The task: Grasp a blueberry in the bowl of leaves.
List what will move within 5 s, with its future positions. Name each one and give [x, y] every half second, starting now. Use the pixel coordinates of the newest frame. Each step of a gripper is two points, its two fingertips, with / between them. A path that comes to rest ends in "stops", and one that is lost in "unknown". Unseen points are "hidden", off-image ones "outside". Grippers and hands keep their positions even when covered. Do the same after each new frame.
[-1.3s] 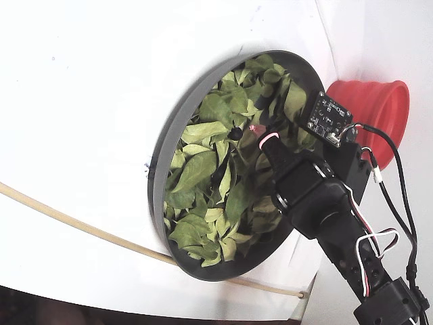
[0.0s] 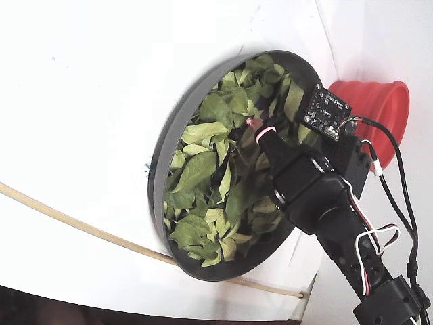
gripper: [272, 136]/[266, 129] [283, 130]/[277, 123] [262, 138]/[256, 132] [259, 137]/[253, 131] [254, 136]/[248, 130] [245, 138]/[238, 132] [243, 136]/[236, 129] [246, 131]/[241, 126] [243, 133]/[241, 131] [245, 134]/[244, 133] [244, 140]/[243, 139]

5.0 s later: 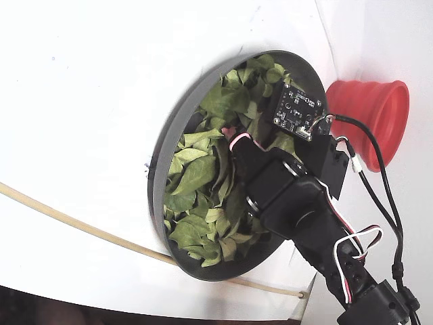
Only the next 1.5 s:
gripper: [244, 140]/[243, 139] [263, 134]/[262, 134] [267, 137]/[266, 137] [274, 141]/[273, 140]

